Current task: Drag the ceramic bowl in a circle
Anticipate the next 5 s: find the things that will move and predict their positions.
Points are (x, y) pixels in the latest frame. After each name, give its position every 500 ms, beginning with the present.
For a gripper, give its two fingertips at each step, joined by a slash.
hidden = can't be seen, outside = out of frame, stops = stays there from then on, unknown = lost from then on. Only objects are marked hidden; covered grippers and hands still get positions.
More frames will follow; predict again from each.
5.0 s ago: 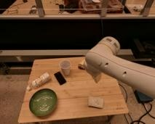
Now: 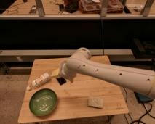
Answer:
robot's right gripper: (70, 81)/(52, 77) (67, 84)/(49, 81) (65, 89)/(47, 86) (64, 89)/(47, 89) (64, 90)/(47, 90) (63, 91)/(46, 93) (63, 92)/(46, 94) (62, 93)/(46, 96) (61, 93)/(45, 96) (59, 94)/(44, 96) (57, 94)/(46, 96)

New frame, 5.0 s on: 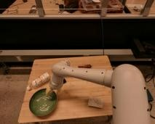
green ceramic bowl: (43, 102) (44, 102) (46, 101) (47, 100) (48, 100) (49, 99) (50, 99) (51, 98) (52, 97) (53, 97) (54, 96)
robot's right gripper: (57, 94)/(46, 96) (56, 94)/(48, 95) (56, 93)/(49, 94) (59, 88)/(58, 88) (65, 88)/(64, 87) (67, 88)/(66, 88) (71, 89)/(70, 89) (73, 90)/(72, 90) (70, 93)/(69, 92) (67, 93)/(66, 93) (67, 94)/(66, 94)

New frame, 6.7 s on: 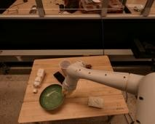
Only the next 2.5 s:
green ceramic bowl: (52, 97) (51, 100) (49, 103) (48, 106) (43, 107) (39, 104)
robot's right gripper: (65, 96)/(64, 95) (67, 95)/(66, 95) (65, 96)/(64, 96) (62, 103)/(60, 104) (56, 105)/(55, 105) (51, 100)/(50, 100)

